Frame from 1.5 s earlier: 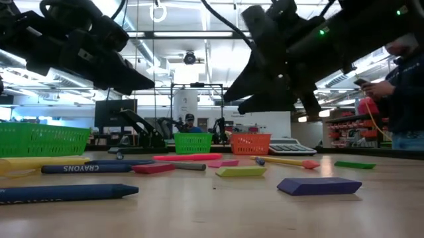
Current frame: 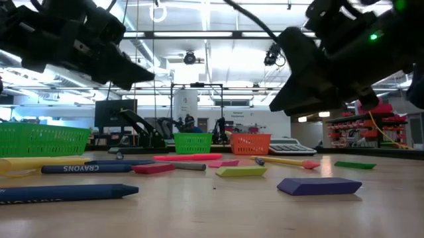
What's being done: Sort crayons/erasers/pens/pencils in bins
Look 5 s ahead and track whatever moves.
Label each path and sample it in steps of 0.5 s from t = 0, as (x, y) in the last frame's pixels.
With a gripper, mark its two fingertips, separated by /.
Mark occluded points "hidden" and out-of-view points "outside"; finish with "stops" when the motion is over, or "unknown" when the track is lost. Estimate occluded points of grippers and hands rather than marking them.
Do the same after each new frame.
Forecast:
yellow pencil with pink eraser cap: (286, 161) (286, 161) (286, 161) (286, 161) (288, 161) (285, 152) (282, 137) (274, 99) (262, 97) (255, 96) (262, 110)
dark purple crayon: (260, 161) (260, 161) (260, 161) (260, 161) (262, 161) (259, 161) (256, 162) (260, 160) (266, 159) (273, 159) (280, 159)
robot's left gripper: (154, 77)/(153, 77) (154, 80)/(153, 80) (155, 80)/(154, 80) (156, 79)/(155, 79) (158, 79)/(158, 78) (160, 80)/(160, 79) (163, 84)/(162, 84) stops
robot's right gripper: (273, 110)/(286, 113) (290, 120)/(302, 123) (294, 138)/(306, 141) (293, 159)/(305, 159) (296, 171)/(307, 169) (304, 169)/(307, 169) (311, 136)/(314, 135) (296, 93)/(299, 94) (285, 86)/(286, 86) (272, 73)/(271, 72) (279, 95)/(277, 94)

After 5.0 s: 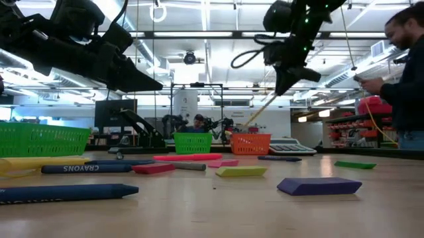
yellow pencil with pink eraser cap: (262, 110) (260, 114) (258, 118) (256, 122) (266, 131) (291, 145) (300, 149) stops
dark purple crayon: (280, 159) (284, 158) (289, 157) (293, 157) (296, 156) (299, 156) (302, 156) stops
robot's left gripper: (162, 87)/(162, 87) (166, 77)/(166, 77) (165, 79)/(165, 79) (166, 71)/(166, 71) (166, 71)/(166, 71) (165, 71)/(165, 71) (165, 70)/(165, 69) (167, 70)/(167, 69) stops
robot's right gripper: (279, 95)/(277, 94) (275, 104)/(273, 102) (274, 104)/(272, 103) (272, 107)/(269, 106) (263, 111)/(258, 107) (277, 115)/(276, 114) (296, 127)/(302, 127) (305, 135)/(312, 134) (305, 148)/(312, 148) (303, 148)/(310, 147) (307, 154)/(314, 154)

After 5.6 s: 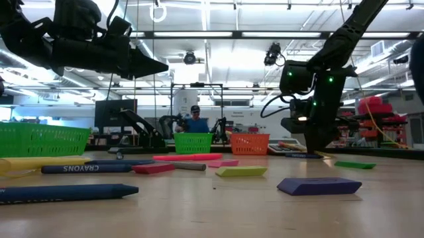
yellow pencil with pink eraser cap: (305, 150) (303, 134) (272, 109) (247, 119) (244, 130) (246, 137) (247, 143) stops
robot's right gripper: (311, 155)/(316, 155) (312, 151)/(313, 151) (266, 101)/(268, 102) (242, 117)/(245, 119) (242, 125)/(244, 126) (244, 125)/(247, 126) (246, 124)/(249, 126) (241, 122)/(247, 126) (233, 117)/(240, 120) (256, 92)/(262, 93) (299, 134)/(303, 136)

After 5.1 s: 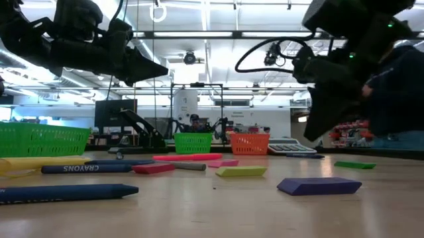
neon pink pen: (187, 157) (187, 157) (187, 157) (187, 157) (187, 157) (185, 157) (185, 156) (191, 128) (185, 102) (195, 112) (194, 125)
robot's left gripper: (168, 71)/(168, 70) (179, 65)/(179, 63) (184, 92)/(184, 90) (192, 120)/(193, 118) (203, 144)/(208, 145) (199, 160)/(204, 162) (201, 157)/(203, 158) (209, 137)/(211, 137) (193, 99)/(196, 99) (202, 110)/(204, 109) (197, 125)/(201, 124)
robot's right gripper: (308, 138)/(311, 140) (316, 137)/(319, 138) (301, 122)/(305, 125) (290, 114)/(294, 115) (291, 115)/(295, 115) (293, 115)/(296, 115) (292, 115)/(296, 115) (292, 115)/(296, 115) (292, 115)/(296, 114) (289, 111)/(293, 110) (288, 112)/(293, 111)

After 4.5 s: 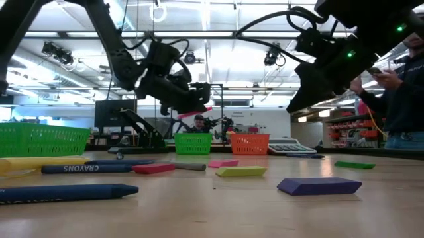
neon pink pen: (195, 112) (194, 125) (193, 138) (193, 149) stops
robot's left gripper: (202, 110)/(204, 109) (197, 125)/(201, 124) (196, 126)/(202, 126) (201, 112)/(210, 113) (215, 116)/(220, 119) (196, 99)/(199, 98) (190, 84)/(191, 80) (192, 68)/(193, 65) (187, 72)/(190, 71) stops
robot's right gripper: (289, 111)/(293, 110) (288, 112)/(293, 111) (289, 115)/(293, 114) (289, 115)/(294, 115) (291, 120)/(296, 121) (312, 125)/(317, 128) (340, 131)/(346, 130) (325, 148)/(330, 147) (316, 141)/(320, 139) (302, 145)/(305, 145) (311, 160)/(314, 158)

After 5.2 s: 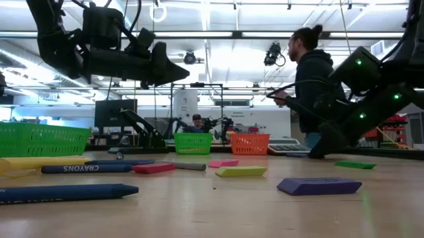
dark purple crayon: (305, 156) (289, 139) (235, 65) (219, 24) (215, 9) (216, 10) (216, 14) (217, 17) (217, 25) (213, 65) (144, 99)
robot's left gripper: (186, 75)/(189, 73) (186, 75)/(189, 72) (190, 48)/(191, 42) (194, 39)/(195, 29) (204, 9)/outside (209, 9)/outside (210, 9)/(211, 2) (211, 9)/(211, 6) (211, 10)/(212, 7) (211, 56)/(212, 54) (150, 90)/(151, 88)
robot's right gripper: (312, 160)/(314, 159) (294, 141)/(295, 141) (239, 67)/(240, 67) (225, 27)/(225, 28) (218, 11)/(219, 12) (218, 12)/(219, 12) (219, 17)/(219, 18) (219, 19)/(219, 20) (218, 25)/(221, 28) (229, 55)/(232, 58) (247, 82)/(250, 83)

